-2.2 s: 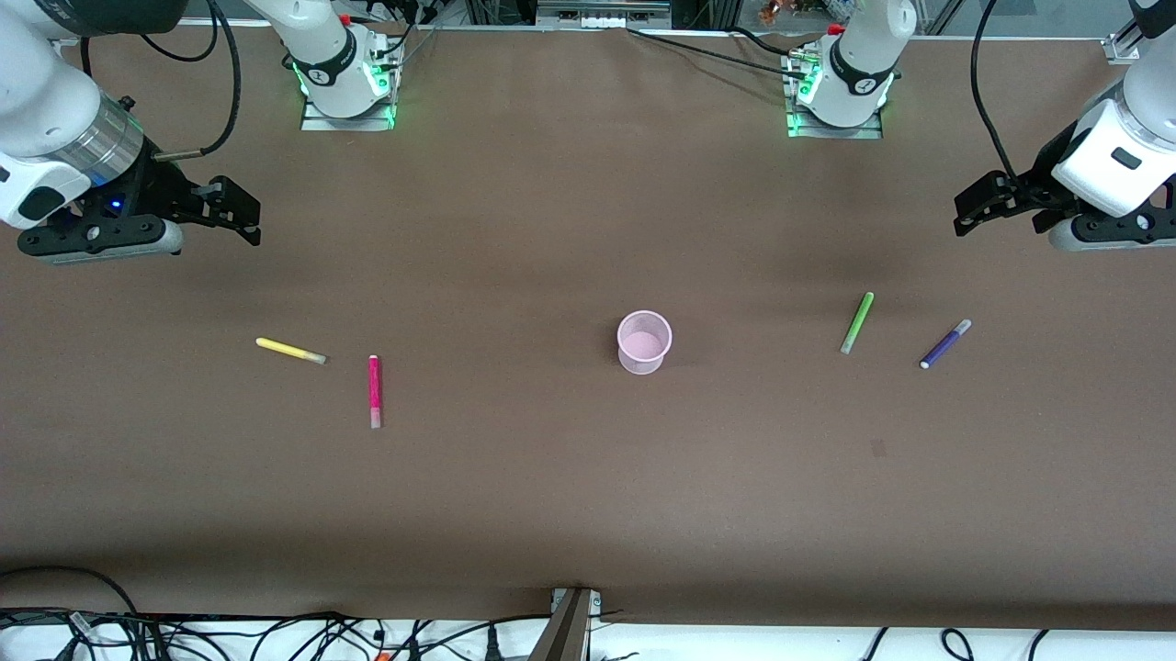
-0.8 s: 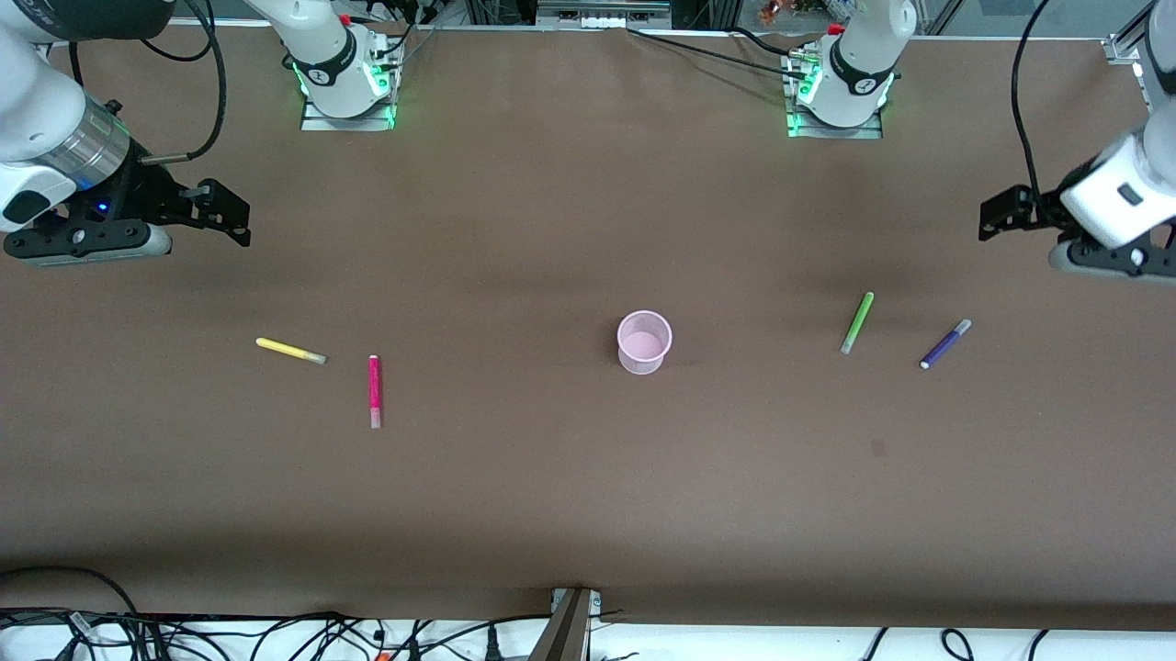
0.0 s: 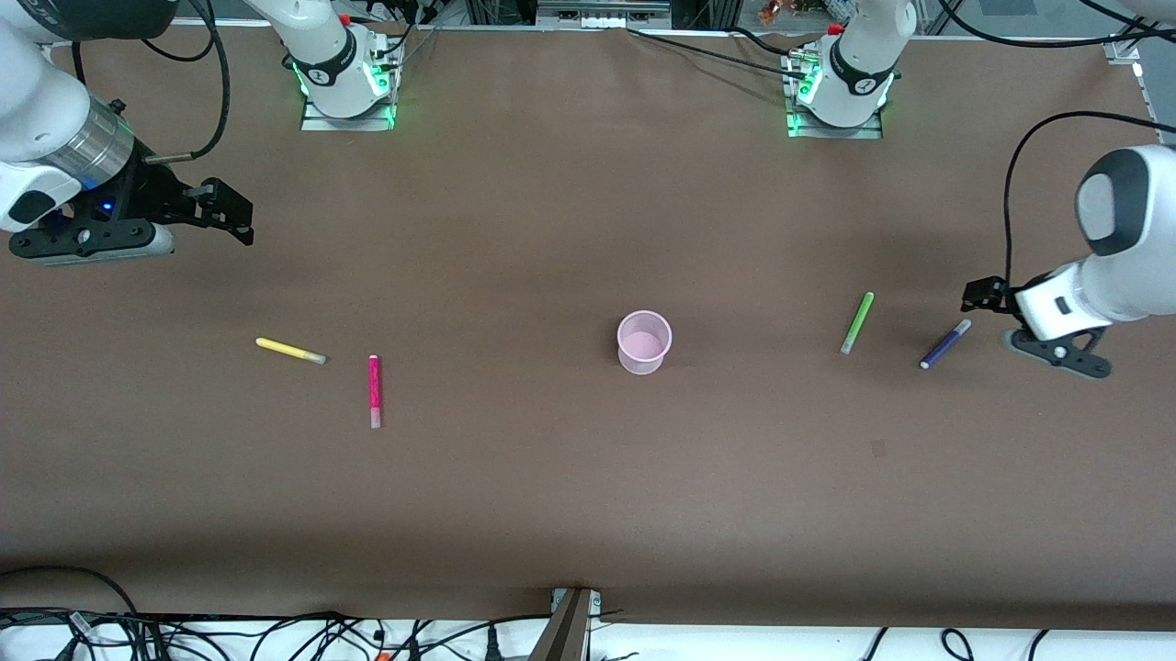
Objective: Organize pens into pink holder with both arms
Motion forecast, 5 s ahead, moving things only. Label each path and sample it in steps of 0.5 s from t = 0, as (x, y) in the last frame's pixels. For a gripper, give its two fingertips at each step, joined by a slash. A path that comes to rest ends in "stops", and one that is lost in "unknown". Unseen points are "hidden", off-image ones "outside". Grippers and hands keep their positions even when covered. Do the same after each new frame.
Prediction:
purple pen: (944, 343) (944, 343) (944, 343) (944, 344) (942, 349) (938, 354) (815, 346) (719, 355) (667, 347) (633, 328) (633, 332)
robot's left gripper: (967, 306)/(1021, 327) (933, 337)/(972, 370) (919, 339)/(952, 370) (929, 354)/(936, 361) (919, 358)/(926, 366) (925, 356)/(931, 365) (793, 336)/(796, 347) (705, 358)/(708, 369) (637, 334)/(640, 345) (615, 327)/(617, 338) (610, 327)/(613, 338)
robot's right gripper: (175, 247)/(247, 241) (181, 257)/(253, 248) (183, 266)/(255, 257) (187, 271)/(259, 262) (191, 271)/(263, 262) (204, 279)/(273, 270) (257, 290)/(322, 276) (251, 301)/(316, 286) (251, 304)/(317, 289) (272, 328)/(334, 313) (333, 384)/(384, 371)

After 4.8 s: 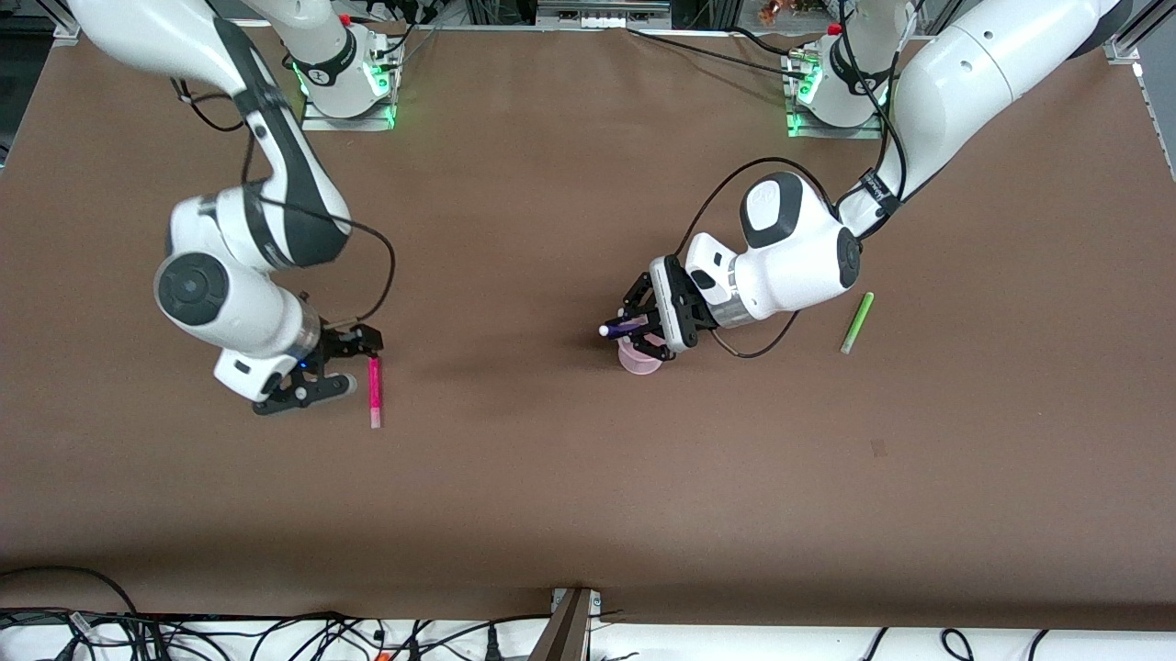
pink pen: (375, 391) (375, 391) (375, 391) (375, 391) (375, 391) (375, 391) (397, 384) (472, 352) (548, 320) (623, 305) (663, 311)
robot's left gripper: (610, 327)/(612, 337) (611, 316)/(619, 350) (630, 307)/(642, 362) (719, 270)/(718, 330) (778, 247)/(796, 300) (813, 250)/(860, 288) (881, 266)/(948, 291) (976, 261)/(1053, 269) (1032, 237)/(1109, 239) (999, 224)/(1076, 226) (1015, 224)/(1091, 224)
robot's right gripper: (315, 367)/(369, 353) (347, 386)/(395, 374) (353, 371)/(389, 362) (350, 368)/(373, 363) (354, 366)/(375, 363) (370, 364)/(379, 363) (376, 358)/(385, 358) (452, 313)/(461, 314) (545, 280)/(553, 286) (646, 279)/(650, 288) (691, 285)/(694, 295)

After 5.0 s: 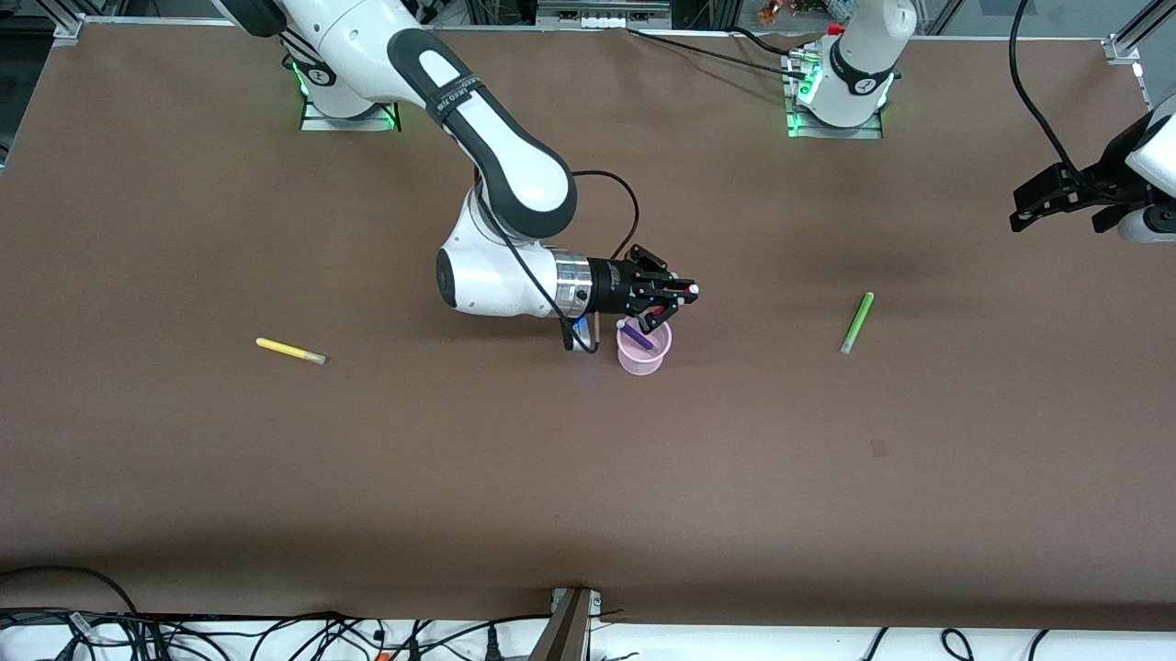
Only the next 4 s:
pink pen: (667, 312) (669, 321) (667, 328) (661, 335) (651, 342) stops
robot's right gripper: (691, 286)/(693, 296) (692, 300)/(694, 310) (694, 307)/(697, 316) (689, 311)/(692, 323) (677, 302)/(687, 344) (633, 316)/(660, 357) (527, 321)/(569, 347) (405, 291)/(458, 296) (289, 271)/(351, 261)

